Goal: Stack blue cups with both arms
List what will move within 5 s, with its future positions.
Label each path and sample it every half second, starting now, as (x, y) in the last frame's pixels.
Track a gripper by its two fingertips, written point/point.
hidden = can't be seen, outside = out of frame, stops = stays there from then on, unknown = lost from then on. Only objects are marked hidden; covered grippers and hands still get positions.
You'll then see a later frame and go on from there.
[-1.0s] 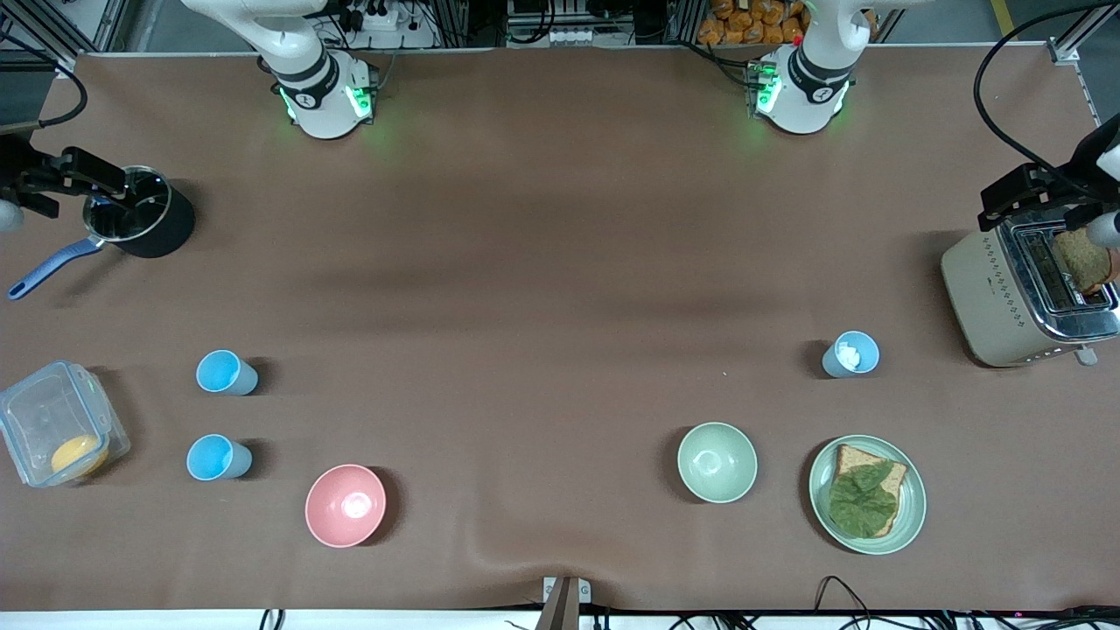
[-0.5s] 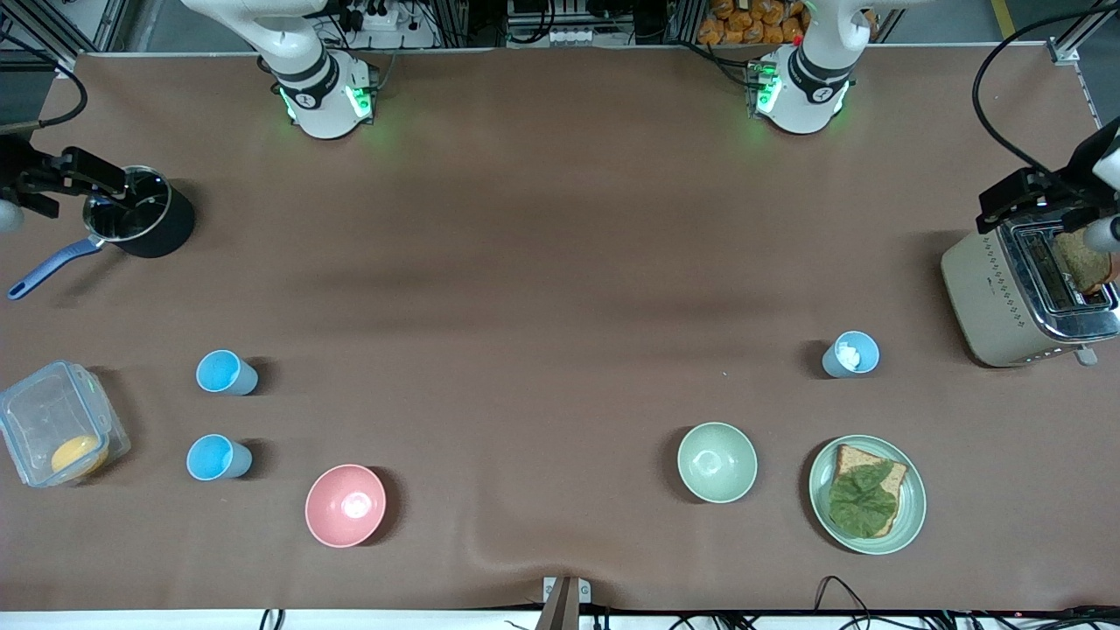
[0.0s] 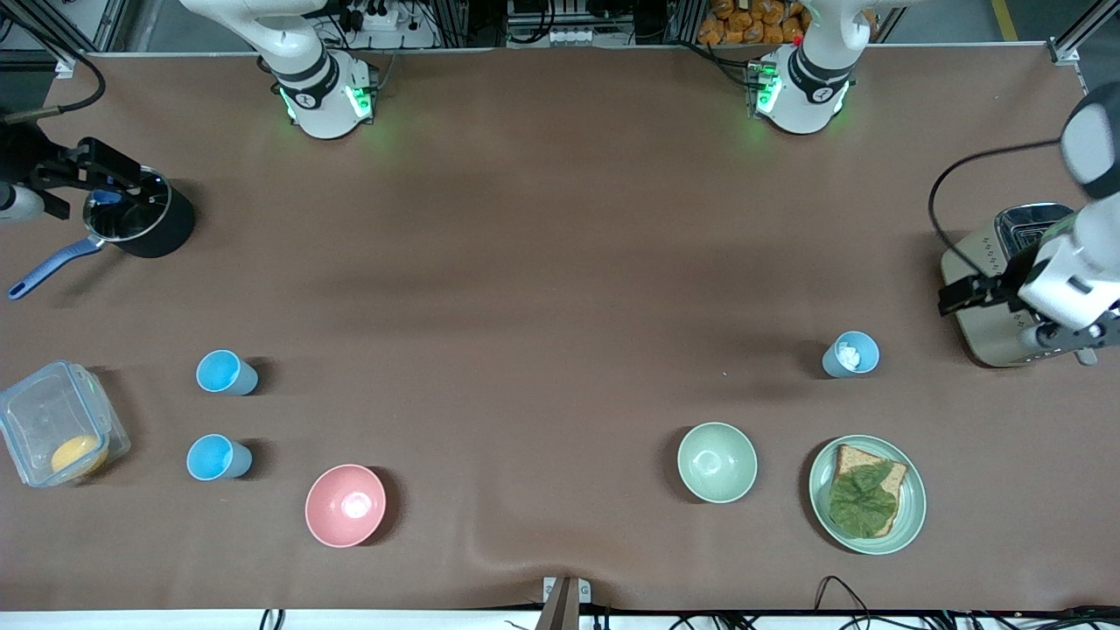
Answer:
blue cup with white contents: (851, 355) (851, 355) (851, 355) (851, 355) (844, 354) (785, 351) (674, 322) (563, 293) (553, 290) stops
robot's left gripper: (946, 309)/(1009, 304) (905, 339)/(957, 333) (876, 347)/(917, 344) (865, 349)/(902, 346) (869, 349)/(871, 349) (802, 354)/(804, 354) (652, 308)/(654, 308) (573, 284)/(575, 284) (561, 276)/(583, 272) (637, 294)/(690, 275) (831, 297)/(893, 283)
robot's right gripper: (72, 212)/(145, 201) (117, 228)/(184, 217) (177, 288)/(226, 286) (187, 323)/(233, 320) (179, 345)/(223, 333) (167, 372)/(205, 343) (179, 396)/(215, 357) (178, 391)/(215, 353) (187, 381)/(228, 354) (178, 385)/(220, 360) (192, 383)/(221, 366)

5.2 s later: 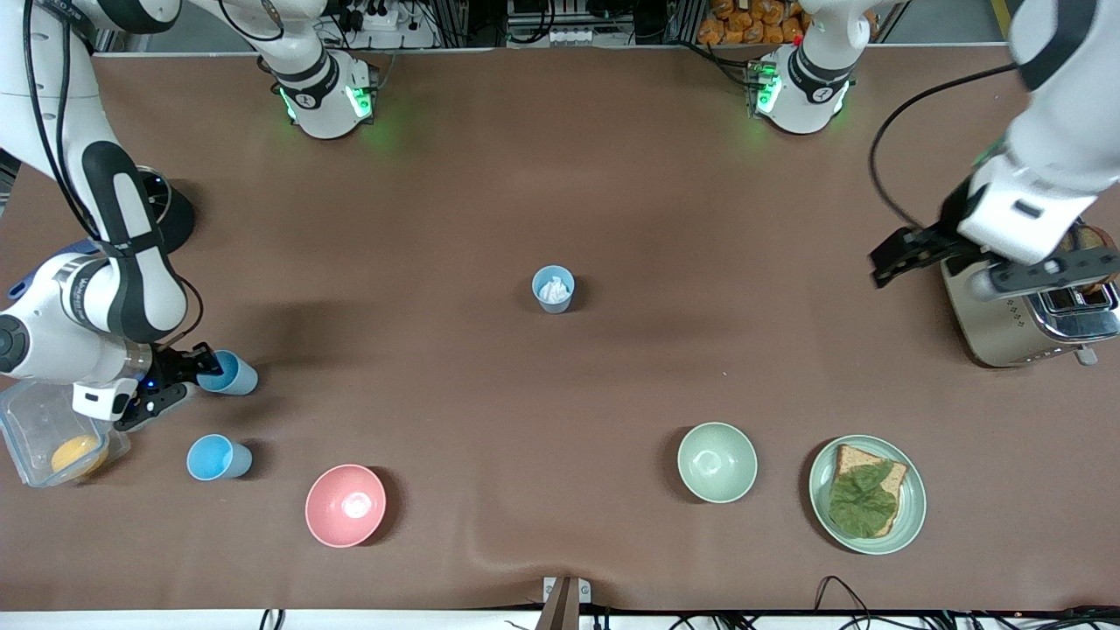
empty blue cup: (226, 373) (233, 361) (322, 335) (415, 310) (505, 290) (552, 280) stops
robot's left gripper: (876, 283)/(942, 271) (934, 258)/(1005, 250) (942, 257)/(1014, 250) (932, 254)/(1004, 247) (920, 252)/(992, 246) (913, 251)/(985, 246) stops
robot's right gripper: (199, 380)/(217, 369) (215, 371)/(217, 371) (269, 348)/(270, 347) (385, 321)/(386, 321) (489, 296)/(490, 296) (541, 270)/(543, 270) (535, 272)/(537, 273) (481, 282)/(521, 286) (327, 307)/(380, 304) (219, 271)/(275, 265) (137, 239)/(198, 227)

